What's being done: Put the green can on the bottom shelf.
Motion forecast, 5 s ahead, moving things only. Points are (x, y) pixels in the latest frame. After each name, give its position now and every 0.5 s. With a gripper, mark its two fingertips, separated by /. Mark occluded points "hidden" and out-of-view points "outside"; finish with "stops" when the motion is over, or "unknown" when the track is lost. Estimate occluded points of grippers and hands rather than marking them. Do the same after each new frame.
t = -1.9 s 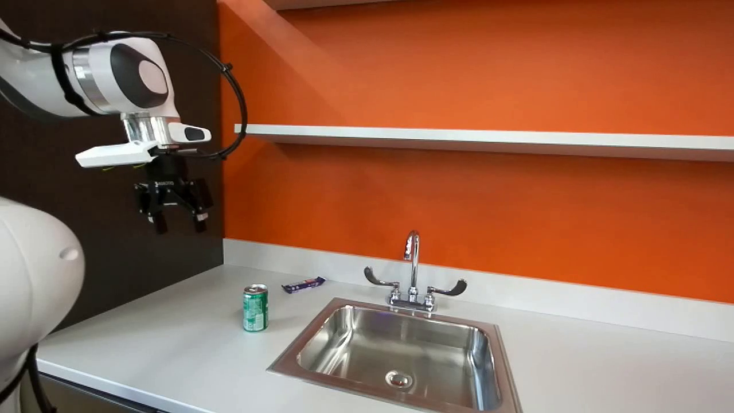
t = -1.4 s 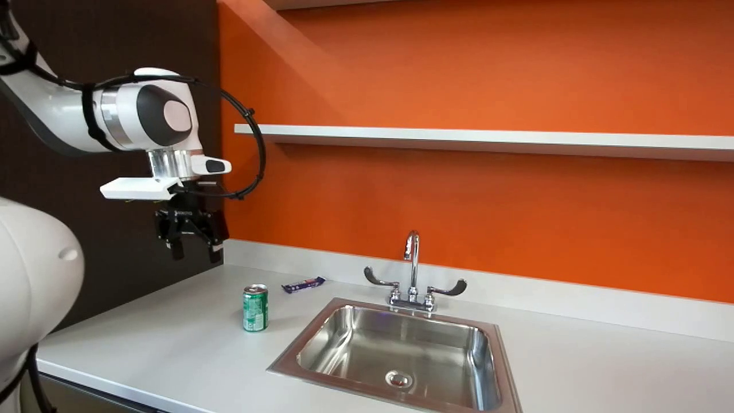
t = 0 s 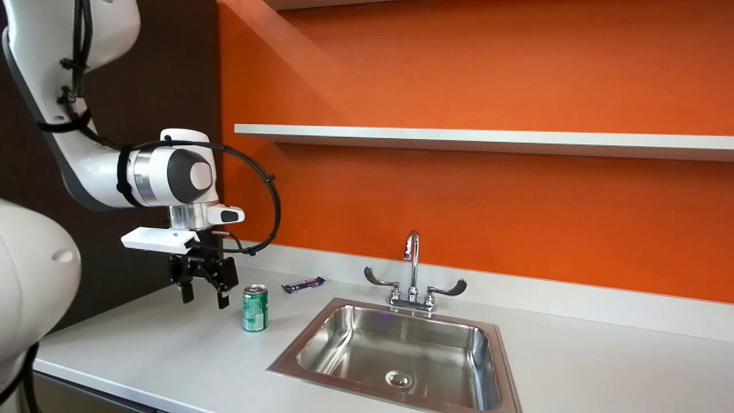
gripper: (224, 305)/(189, 301) (232, 313)/(198, 309) (247, 315)/(215, 310) (254, 314)/(225, 308) (264, 306)/(238, 301) (264, 302)/(238, 297) (261, 306)/(236, 301) (268, 297)/(244, 291) (269, 302)/(245, 297) stops

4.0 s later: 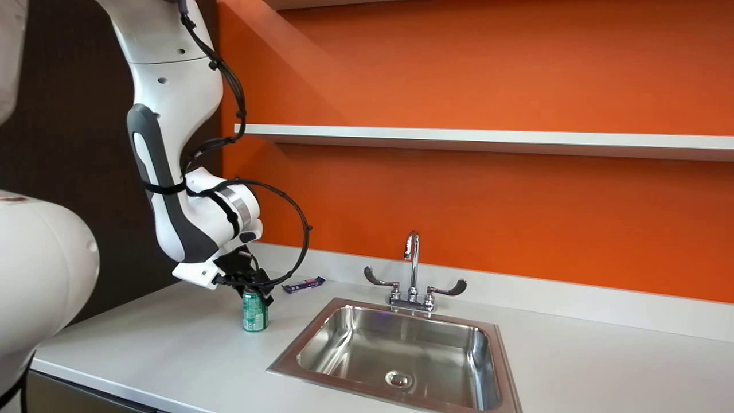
green soda can: (255, 309) (254, 308) (252, 306) (238, 291) (226, 258) (222, 203) (224, 140) (233, 99) (252, 83) (268, 76) (280, 89)
gripper: (269, 302)/(245, 297) (267, 304)/(251, 301) (265, 303)/(250, 299) (251, 291)/(235, 286) (242, 260)/(225, 256) (236, 197)/(219, 197) (235, 129)/(218, 132) (247, 78)/(229, 83) (265, 59)/(248, 65) (285, 70)/(269, 75) (295, 83)/(279, 87)

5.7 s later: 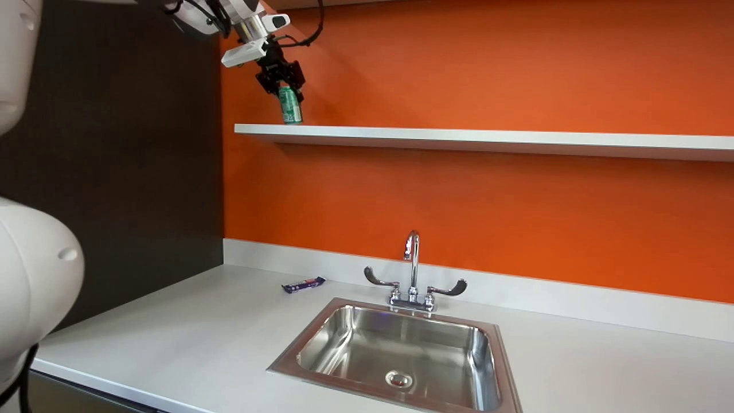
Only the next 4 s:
gripper: (302, 101)/(287, 104) (307, 104)/(292, 107) (312, 100)/(290, 105) (308, 99)/(286, 104) (292, 97)/(268, 102) (270, 104)/(244, 110) (252, 138)/(223, 144) (258, 179)/(226, 185) (262, 200)/(230, 205)

